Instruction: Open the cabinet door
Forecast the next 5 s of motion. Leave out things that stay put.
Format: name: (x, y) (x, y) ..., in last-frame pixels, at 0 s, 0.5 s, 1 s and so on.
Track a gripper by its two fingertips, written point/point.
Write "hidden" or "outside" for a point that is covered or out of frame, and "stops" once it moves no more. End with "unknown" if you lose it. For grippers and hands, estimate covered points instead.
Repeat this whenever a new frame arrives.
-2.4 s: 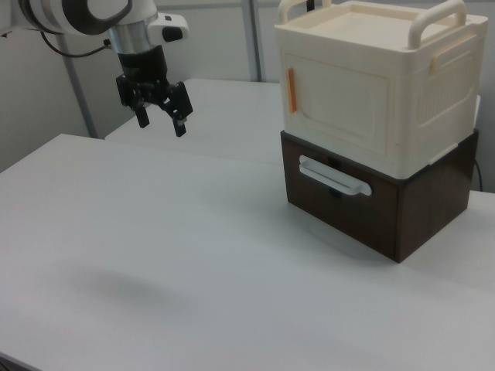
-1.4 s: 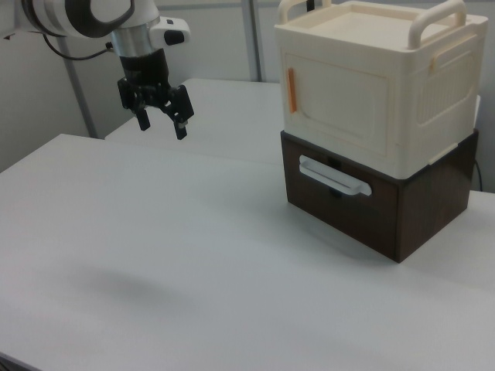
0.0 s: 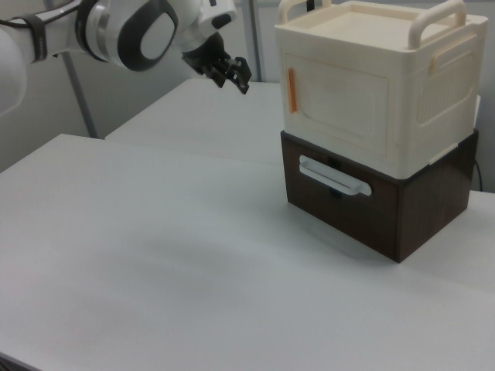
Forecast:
cream cabinet door with orange handle: (335, 104) (335, 104) (335, 104) (335, 104) (335, 104) (335, 104) (334, 105) (334, 106) (332, 107) (331, 109) (328, 112)
gripper: (246, 90)/(225, 84) (263, 85)/(246, 80) (284, 76)/(268, 71) (294, 76)/(279, 71) (296, 76)/(285, 73) (291, 74)/(287, 73) (291, 74)/(287, 73) (287, 78)/(283, 77) (282, 82)/(278, 81) (278, 85)/(274, 83) (268, 93)/(264, 91)

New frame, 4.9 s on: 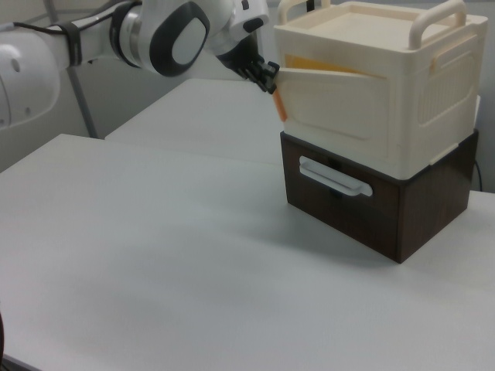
cream cabinet door with orange handle: (329, 111) (325, 116) (320, 121) (317, 126) (317, 128) (323, 134) (330, 141) (341, 147) (352, 152) stops
gripper: (274, 90)/(269, 88) (268, 113)/(252, 108) (275, 131)/(244, 123) (274, 122)/(238, 105) (279, 113)/(248, 91) (291, 127)/(259, 107) (303, 150)/(267, 132) (314, 130)/(276, 111) (264, 75)/(225, 55) (176, 96)/(143, 80) (185, 126)/(150, 117)

